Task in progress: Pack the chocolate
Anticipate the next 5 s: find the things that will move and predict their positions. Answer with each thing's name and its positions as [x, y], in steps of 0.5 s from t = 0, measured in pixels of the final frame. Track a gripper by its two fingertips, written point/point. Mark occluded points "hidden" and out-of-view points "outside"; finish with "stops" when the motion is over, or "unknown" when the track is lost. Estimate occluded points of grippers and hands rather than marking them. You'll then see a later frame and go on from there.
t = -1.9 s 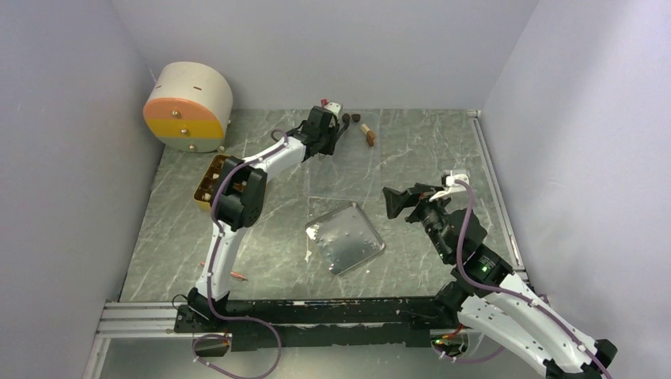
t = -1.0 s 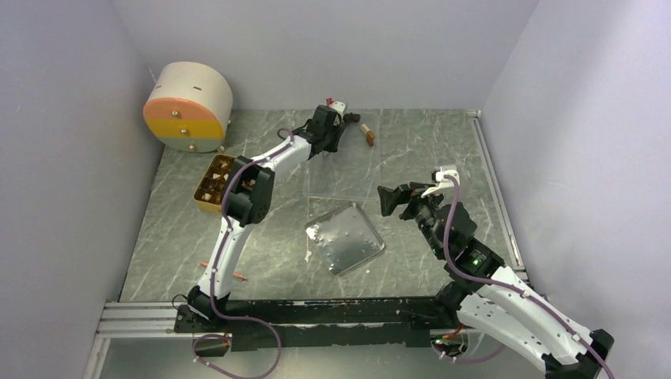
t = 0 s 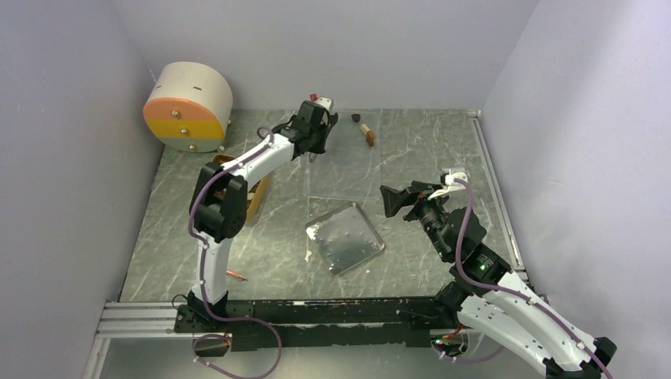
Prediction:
black-tipped metal tongs: [322, 137] [300, 149] [240, 161] [219, 185] [217, 196] [216, 199] [215, 203] [215, 203] [217, 191] [241, 166] [288, 156]
small dark chocolate: [334, 116] [313, 128] hidden hidden hidden hidden hidden hidden hidden hidden hidden
robot's left gripper: [317, 145]/[322, 146] [294, 158]/[300, 159] [235, 175]/[241, 174] [214, 198]/[221, 197] [212, 210]/[219, 209] [211, 213]/[218, 212] [211, 219]/[218, 218] [211, 219]/[220, 217] [212, 205]/[221, 203] [239, 176]/[247, 175] [297, 164]/[305, 165]

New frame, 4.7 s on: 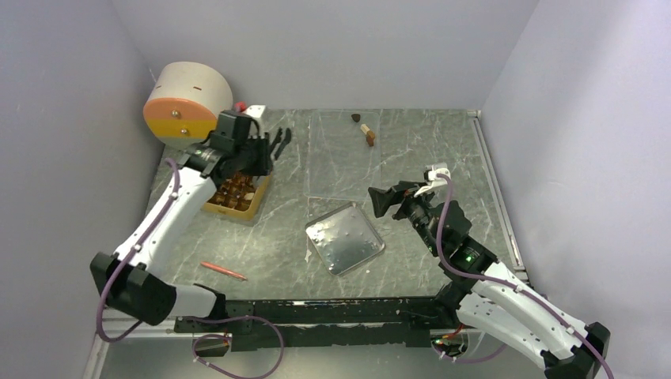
black-tipped metal tongs: [266, 155] [303, 157] [334, 159] [344, 155] [350, 152] [350, 152] [349, 154] [337, 158] [317, 165] [296, 171] [270, 187]
robot's left gripper: [265, 166]/[273, 167] [311, 165]/[318, 167] [333, 163]/[340, 166] [342, 159]/[350, 163] [346, 158]/[354, 163] [349, 156]/[354, 159] [345, 160]/[350, 163] [337, 161]/[342, 163] [322, 162]/[328, 164] [293, 179]/[300, 180] [268, 199]/[275, 199]
robot's right gripper: [371, 187]/[400, 181] [376, 184]/[406, 178] [380, 182]/[410, 177] [384, 183]/[415, 178] [386, 182]/[417, 178] [386, 182]/[417, 178] [387, 182]/[417, 178] [386, 183]/[417, 178] [384, 183]/[414, 179] [382, 185]/[412, 180] [377, 188]/[406, 183]

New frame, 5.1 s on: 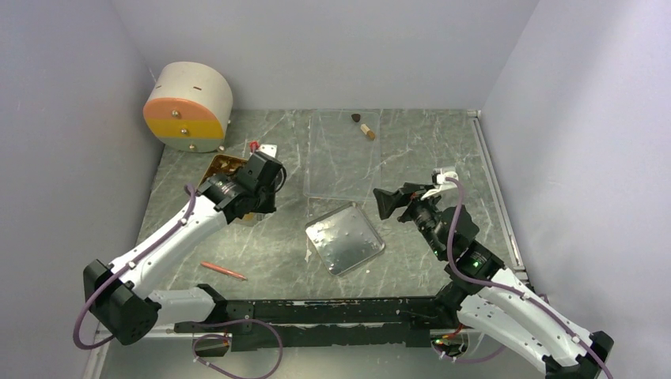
black-tipped metal tongs: [263, 192] [244, 192] [227, 191] [226, 190] [226, 190] [227, 185] [269, 166] [313, 146] [336, 137] [341, 137] [342, 136]
robot's left gripper: [262, 203]/[269, 203] [246, 204]/[254, 203] [228, 207]/[236, 205] [225, 216]/[234, 214] [224, 216]/[235, 214] [229, 201]/[240, 199] [261, 175]/[270, 174] [309, 156]/[317, 157] [336, 142]/[344, 144] stops

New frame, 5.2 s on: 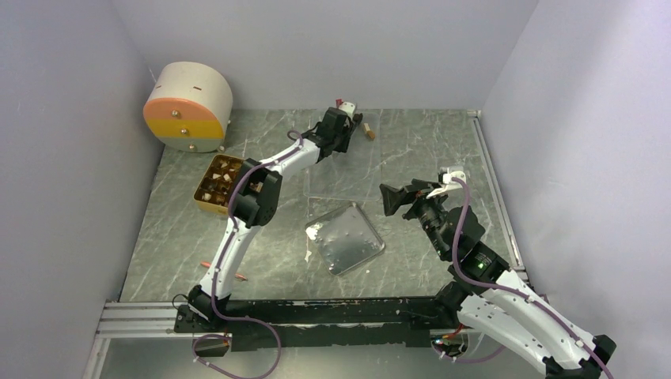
black-tipped metal tongs: [343, 135] [342, 136] [338, 139] [333, 134] [301, 143] [257, 163] [235, 186] [232, 199] [232, 200] [235, 191] [252, 178]
dark heart-shaped chocolate: [355, 117] [355, 118] [354, 120] [346, 114] [314, 121] [271, 143] [247, 161] hidden hidden hidden hidden
robot's left gripper: [339, 141]/[347, 144] [340, 141]/[346, 142] [337, 146]/[342, 147] [328, 143]/[334, 145] [304, 152]/[310, 153] [250, 170]/[256, 170] [233, 196]/[240, 196] [229, 215]/[236, 215] [227, 221]/[238, 220] [228, 209]/[238, 208] [251, 175]/[259, 174]

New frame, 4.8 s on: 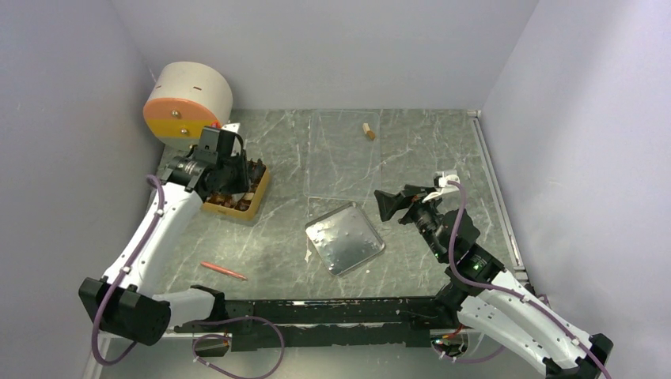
black-tipped metal tongs: [242, 182] [272, 168] [283, 171] [287, 180] stops
yellow tin lid with silver underside: [345, 239] [345, 239] [345, 239] [345, 239] [345, 239] [345, 239] [345, 239] [344, 238] [341, 236] [335, 230] [325, 216]
robot's left gripper: [241, 187]/[249, 187] [276, 168]/[282, 168] [281, 173]/[289, 172] [280, 193]/[291, 193] [279, 190]/[293, 190] [262, 165]/[291, 162] [228, 185]/[256, 177] [218, 185]/[246, 175] [225, 186]/[251, 177] [254, 188]/[274, 183] [272, 191]/[287, 185]
robot's right gripper: [376, 190]/[405, 185] [376, 190]/[405, 185] [376, 192]/[405, 187] [378, 192]/[406, 190] [373, 197]/[399, 196] [351, 219]/[359, 217] [315, 241]/[323, 237] [309, 245]/[317, 241] [310, 240]/[310, 240] [299, 218]/[299, 218] [296, 213]/[296, 212]

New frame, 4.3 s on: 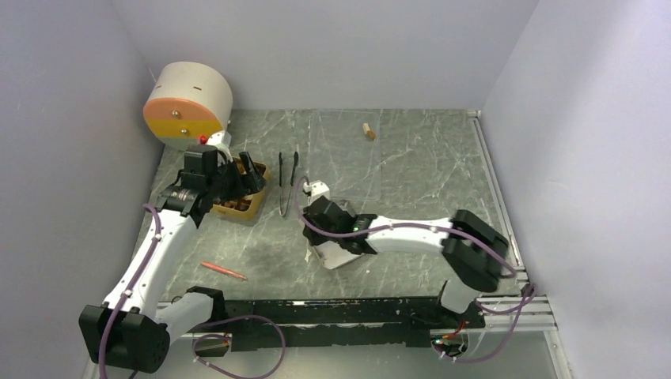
small dark chocolate: hidden hidden hidden hidden hidden [212, 185] hidden hidden hidden [226, 184] [226, 184]
caramel-brown chocolate: hidden hidden hidden hidden [234, 175] [234, 175] [234, 175] [237, 173] [242, 168] stops
dark heart-shaped chocolate: hidden hidden hidden hidden [242, 189] [242, 189] [242, 189] [246, 186] [253, 181] stops
yellow tin lid with silver underside: [339, 235] [328, 220] [318, 206] [307, 192] [297, 177] [233, 168] [218, 178] [214, 185] [210, 190] [197, 203] [192, 209]
yellow chocolate tin with compartments: [232, 187] [232, 187] [232, 187] [232, 187] [232, 187] [232, 187] [233, 188] [237, 186] [243, 181] stops
robot's left gripper: [243, 189]/[266, 182] [268, 192]/[284, 187] [283, 197]/[296, 193] [294, 199]/[298, 198] [284, 173]/[287, 172] [222, 138]/[226, 137] [213, 154]/[216, 154] [229, 161]/[232, 162] [250, 161]/[269, 163] [180, 174]/[194, 162] [163, 220]/[170, 203]
robot's right gripper: [304, 232]/[304, 232] [296, 211]/[296, 211] [295, 212]/[296, 212] [295, 211]/[295, 211] [287, 215]/[311, 206] [308, 202]/[333, 193] [315, 207]/[341, 197] [318, 205]/[345, 195] [311, 206]/[339, 199] [262, 202]/[286, 201] [232, 213]/[251, 211]

